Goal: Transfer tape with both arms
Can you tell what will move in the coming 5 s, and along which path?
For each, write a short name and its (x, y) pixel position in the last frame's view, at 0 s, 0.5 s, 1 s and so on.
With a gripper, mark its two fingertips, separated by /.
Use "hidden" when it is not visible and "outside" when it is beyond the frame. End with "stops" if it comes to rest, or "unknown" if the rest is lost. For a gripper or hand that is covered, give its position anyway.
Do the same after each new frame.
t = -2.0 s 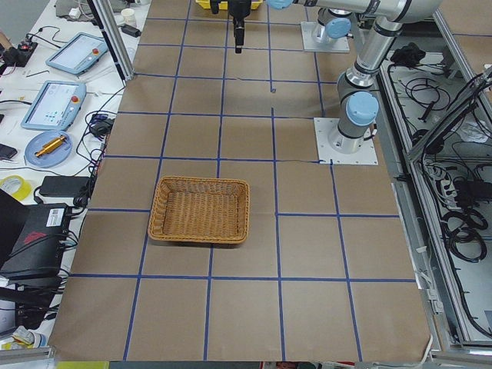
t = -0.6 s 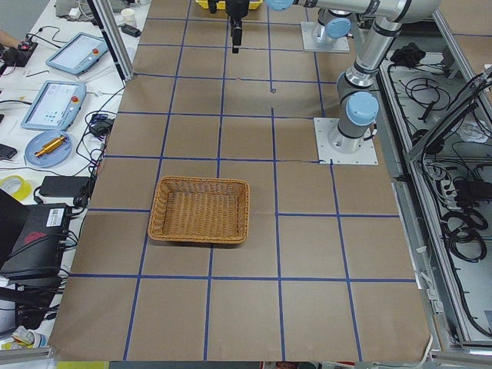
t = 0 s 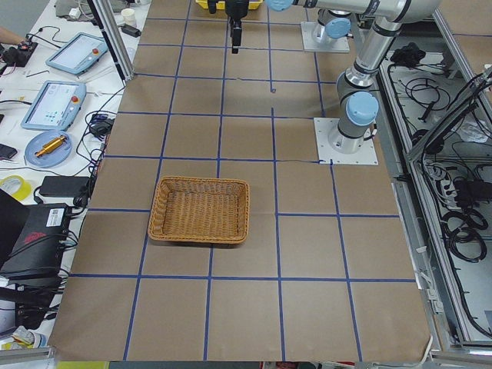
robot's right gripper: outside outside outside outside outside outside outside (232, 1)/outside outside outside (223, 1)/outside

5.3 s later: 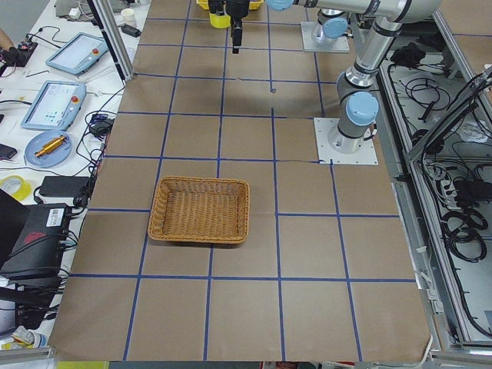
yellow tape roll: (221, 18) (232, 41) (243, 64) (247, 74) (248, 76) (248, 77) (238, 75) (228, 78) (225, 111) (221, 144) (207, 180)
robot's left gripper: (236, 54)/(234, 39) (236, 54)/(234, 39) (236, 61)/(233, 46) (241, 80)/(233, 67) (249, 81)/(238, 69) (256, 84)/(245, 73) (257, 83)/(252, 78) (237, 82)/(235, 79) (220, 110)/(220, 106) (217, 154)/(218, 150) (199, 195)/(201, 190)
robot's right gripper: (224, 21)/(225, 19) (234, 55)/(235, 53) (247, 69)/(248, 67) (251, 72)/(252, 69) (239, 63)/(242, 54) (227, 31)/(230, 20) (230, 6)/outside outside outside outside outside

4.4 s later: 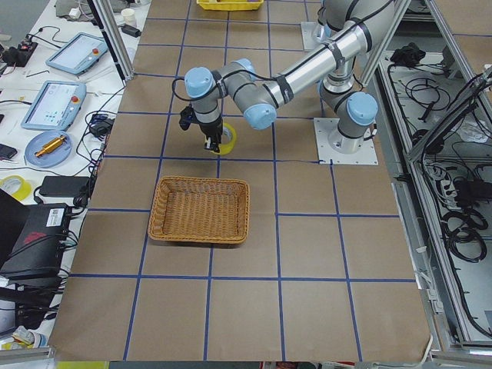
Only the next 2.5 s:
yellow tape roll: (223, 138) (209, 175) (199, 202) (196, 209) stops
robot's left gripper: (218, 148)/(219, 143) (201, 189)/(204, 185) (198, 212)/(202, 204) (202, 162)/(210, 143) (219, 86)/(220, 69) (233, 54)/(231, 40)

